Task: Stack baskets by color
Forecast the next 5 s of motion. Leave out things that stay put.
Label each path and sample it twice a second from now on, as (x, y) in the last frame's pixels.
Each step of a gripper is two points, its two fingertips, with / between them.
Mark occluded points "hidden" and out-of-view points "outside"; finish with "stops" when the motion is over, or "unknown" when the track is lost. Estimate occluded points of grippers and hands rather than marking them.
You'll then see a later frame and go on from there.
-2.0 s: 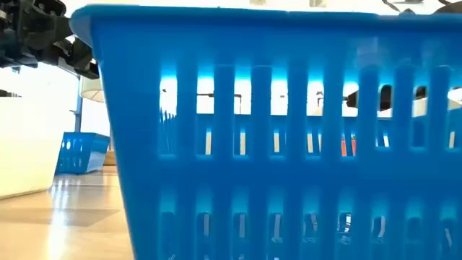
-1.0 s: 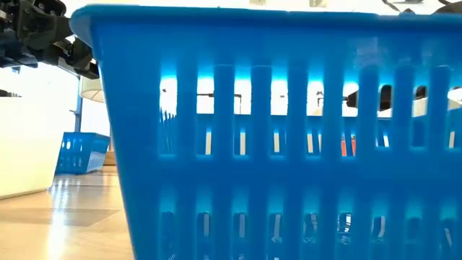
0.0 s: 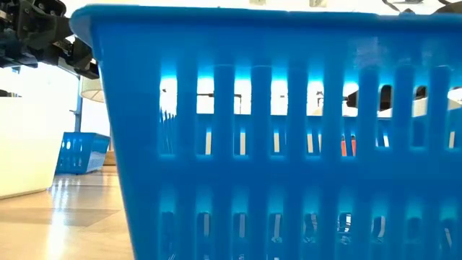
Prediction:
robot's left gripper: (105, 39)/(83, 25) (105, 39)/(83, 25) (105, 39)/(83, 25) (105, 39)/(83, 25) (105, 39)/(83, 25) (105, 39)/(83, 25) (105, 39)/(83, 25) (106, 39)/(84, 25) (112, 45)/(94, 33) stops
robot's right gripper: (347, 100)/(346, 105) (347, 100)/(346, 105) (347, 100)/(346, 105) (347, 100)/(346, 105) (347, 100)/(346, 105) (347, 100)/(346, 105) (344, 89)/(344, 96) (343, 28)/(339, 40) (327, 17)/(322, 32) (320, 10)/(311, 30) outside/(310, 10)

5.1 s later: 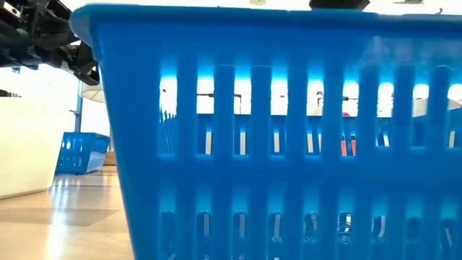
blue slotted plastic basket: (290, 140) (290, 140) (290, 140) (290, 140) (294, 103) (297, 65) (300, 27) (305, 64) (312, 98) (324, 115) (315, 103)
robot's left gripper: (113, 47)/(97, 32) (117, 51)/(104, 36) (117, 52)/(103, 37) (117, 52)/(103, 37) (117, 54)/(103, 40) (117, 54)/(103, 40) (117, 54)/(103, 39) (117, 54)/(103, 39) (117, 54)/(103, 39) (119, 56)/(108, 42) (121, 59)/(111, 45)
robot's right gripper: outside/(314, 22) (366, 54)/(333, 84) (371, 115)/(340, 132) (368, 135)/(355, 141) (381, 137)/(380, 137) (365, 39)/(365, 39) (321, 39)/(321, 39) (317, 67)/(317, 67) (328, 82)/(328, 82) (338, 102)/(338, 102) (328, 90)/(328, 90)

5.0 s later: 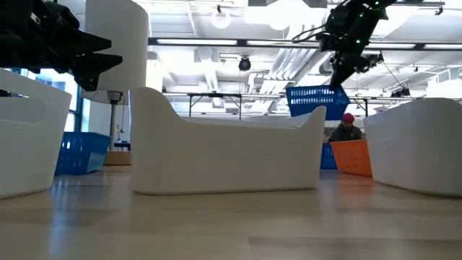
blue slotted plastic basket: (317, 103) (290, 94) (307, 104) (327, 116) (333, 124) (331, 127) (331, 127) (330, 127) (329, 130) (330, 133) (322, 129)
robot's right gripper: (329, 90)/(329, 90) (304, 84)/(304, 84) (322, 94)/(322, 94) (333, 103)/(333, 103) (334, 110)/(334, 110) (333, 114)/(333, 114) (332, 115)/(332, 115) (332, 115)/(332, 115) (332, 115)/(330, 116) (333, 117)/(331, 118) (331, 121)/(330, 121)

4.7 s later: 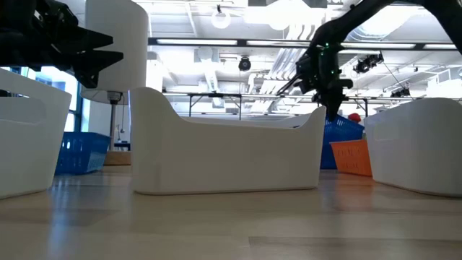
blue slotted plastic basket: (330, 134) (315, 125) (299, 115) (294, 110) (304, 109) (311, 119) (312, 128) (313, 136) stops
robot's right gripper: (332, 121)/(330, 121) (331, 121)/(331, 121) (321, 111)/(321, 111) (314, 104)/(314, 104) (328, 100)/(328, 100) (333, 106)/(333, 106) (335, 118)/(335, 118) (333, 119)/(333, 119) (333, 118)/(337, 120) (329, 119)/(332, 120) (325, 123)/(327, 123)

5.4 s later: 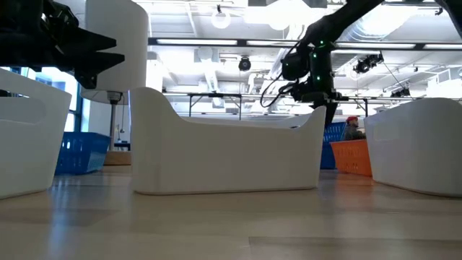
blue slotted plastic basket: (315, 139) (313, 137) (310, 134) (310, 133) (312, 133) (313, 143) (317, 150) stops
robot's left gripper: (123, 57)/(116, 44) (123, 57)/(116, 44) (123, 57)/(116, 44) (123, 57)/(116, 44) (123, 57)/(116, 43) (123, 57)/(116, 43) (123, 57)/(116, 43) (122, 55)/(116, 43) (125, 59)/(122, 49) (151, 50)/(148, 45) (180, 62)/(178, 61)
robot's right gripper: (326, 129)/(328, 129) (329, 128)/(329, 128) (321, 121)/(321, 121) (327, 121)/(327, 121) (326, 123)/(326, 123) (329, 133)/(329, 133) (329, 135)/(333, 136) (327, 113)/(332, 115) (305, 90)/(308, 94) (299, 87)/(302, 90) (298, 86)/(301, 88)

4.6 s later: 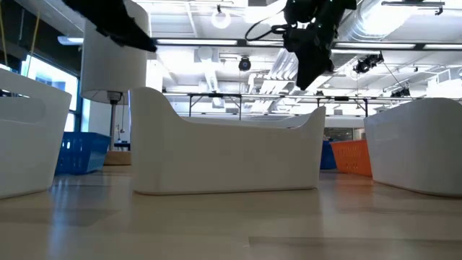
orange slotted plastic basket: hidden hidden hidden hidden hidden hidden hidden hidden (230, 116) (230, 122) (231, 128)
robot's left gripper: (158, 50)/(155, 46) (187, 64)/(184, 63) (209, 88)/(207, 89) (215, 116)/(212, 118) (223, 134)/(220, 137) (221, 149)/(217, 153) (220, 148)/(220, 148) (222, 118)/(222, 118) (213, 110)/(213, 110) (213, 113)/(213, 113) (214, 114)/(214, 114)
robot's right gripper: (298, 87)/(302, 90) (297, 86)/(300, 88) (293, 85)/(297, 87) (293, 84)/(297, 87) (293, 85)/(297, 87) (291, 82)/(295, 85) stops

